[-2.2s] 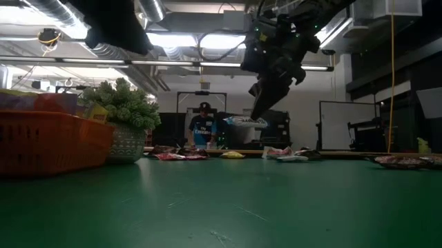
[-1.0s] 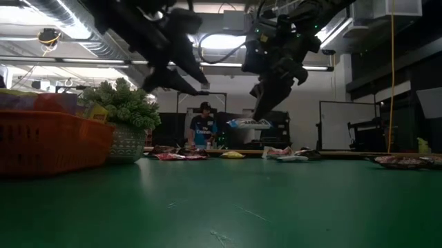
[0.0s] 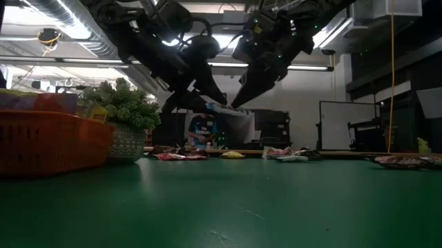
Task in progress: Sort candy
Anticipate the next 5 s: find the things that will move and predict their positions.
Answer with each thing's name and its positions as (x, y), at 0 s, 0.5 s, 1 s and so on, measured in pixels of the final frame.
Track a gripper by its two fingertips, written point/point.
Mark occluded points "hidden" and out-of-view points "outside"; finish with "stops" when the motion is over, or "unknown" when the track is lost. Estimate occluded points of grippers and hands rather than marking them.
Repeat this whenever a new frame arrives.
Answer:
blue and white candy bar: (227, 110) (223, 109) (222, 109) (218, 107) (200, 95) (181, 82) hidden hidden hidden hidden hidden
robot's left gripper: (217, 112)/(225, 102) (219, 109)/(223, 104) (220, 108)/(222, 106) (219, 107)/(221, 106) (199, 93)/(200, 92) (138, 68)/(138, 65) (3, 53)/(3, 48) outside outside outside outside
robot's right gripper: (232, 106)/(232, 106) (227, 103)/(227, 103) (227, 101)/(226, 102) (230, 108)/(230, 107) (238, 114)/(238, 111) (247, 121)/(247, 118) stops

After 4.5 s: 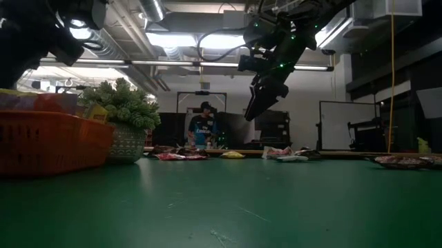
teal and white candy bar: (292, 158) (292, 158) (292, 158) (292, 158) (292, 158) (292, 158) (293, 158) (273, 143) (240, 118) (209, 87) (198, 69)
robot's left gripper: outside outside (55, 92)/(57, 85) (157, 49)/(157, 39) (169, 43)/(170, 37) (169, 43)/(169, 37) (168, 50)/(168, 44) (176, 66)/(177, 61) (190, 59)/(191, 54) (194, 47)/(192, 44) (192, 34)/(185, 33)
robot's right gripper: (246, 120)/(245, 118) (246, 120)/(245, 118) (257, 126)/(255, 123) (289, 144)/(288, 145) (288, 152)/(284, 151) (292, 154)/(288, 153) (297, 166)/(293, 163) (291, 160)/(289, 160) (244, 123)/(242, 126) (214, 92)/(211, 96) (201, 70)/(198, 76)

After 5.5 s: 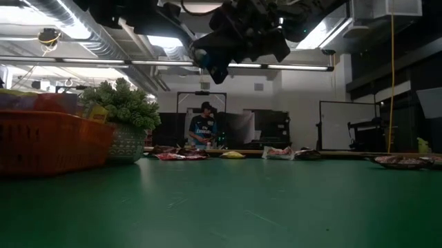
robot's left gripper: (192, 35)/(185, 34) (189, 36)/(187, 36) (179, 35)/(177, 33) outside outside (14, 82)/(6, 72) (98, 54)/(90, 42) (147, 32)/(142, 26) (150, 30)/(145, 24) stops
robot's right gripper: (194, 45)/(191, 53) (193, 46)/(190, 53) (195, 42)/(188, 61) (201, 49)/(193, 72) (205, 55)/(198, 78) (195, 83)/(197, 95) (225, 113)/(229, 117) (330, 129)/(323, 130) (390, 137)/(382, 136) (421, 149)/(410, 146) (411, 165)/(405, 159)

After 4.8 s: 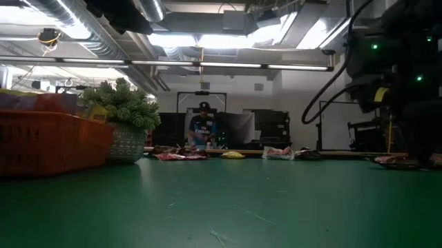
brown candy packet: (402, 163) (400, 162) (336, 117) (282, 71) (267, 26) (259, 13) (252, 8) (245, 3) (239, 3) (235, 3) hidden
robot's left gripper: (151, 31)/(147, 25) (151, 31)/(147, 25) (152, 30)/(147, 24) (171, 1)/outside outside outside outside outside outside outside outside
robot's right gripper: (420, 166)/(412, 159) (410, 169)/(406, 164) (383, 163)/(383, 163) (273, 62)/(272, 68) (264, 27)/(262, 33) outside/(257, 4) outside outside outside outside/(240, 8) (267, 45)/(263, 55)

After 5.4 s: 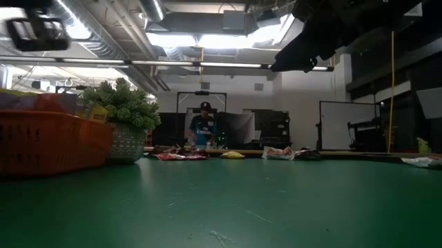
red and white candy packet: (424, 163) (424, 163) (424, 163) (424, 163) (424, 163) (424, 163) (423, 163) (388, 160) (307, 127) (237, 80) (222, 54)
robot's left gripper: outside outside (161, 58)/(163, 51) (177, 67)/(181, 63) (177, 70)/(181, 66) (179, 70)/(181, 65) (179, 70)/(181, 65) (183, 64)/(185, 60) (189, 56)/(190, 54) (195, 47)/(196, 45) (204, 26)/(203, 19)
robot's right gripper: (274, 61)/(271, 71) (274, 61)/(271, 72) (319, 98)/(325, 107) (377, 131)/(395, 131) (402, 149)/(420, 143) (429, 169)/outside (437, 174)/outside (415, 169)/(419, 165) (279, 128)/(282, 133) (230, 73)/(230, 81) (222, 49)/(218, 58)

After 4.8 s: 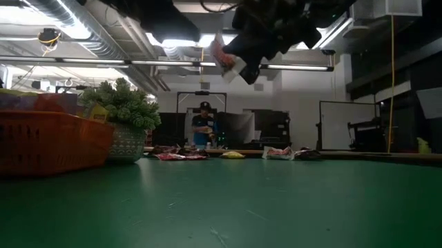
red and white candy packet: (226, 58) (216, 49) (216, 50) (199, 46) (117, 19) hidden hidden hidden hidden hidden hidden
robot's left gripper: (199, 37)/(199, 32) (211, 29)/(208, 22) (211, 31)/(209, 25) (210, 29)/(210, 29) (181, 20)/(181, 19) outside outside outside outside (41, 46)/(25, 13) (126, 76)/(116, 62)
robot's right gripper: (223, 53)/(220, 61) (213, 39)/(210, 46) (213, 41)/(210, 48) (212, 39)/(208, 50) (211, 45)/(207, 62) (212, 53)/(209, 68) (212, 54)/(209, 69) (212, 54)/(209, 69) (211, 60)/(210, 72) (235, 100)/(241, 102) (274, 126)/(283, 124)

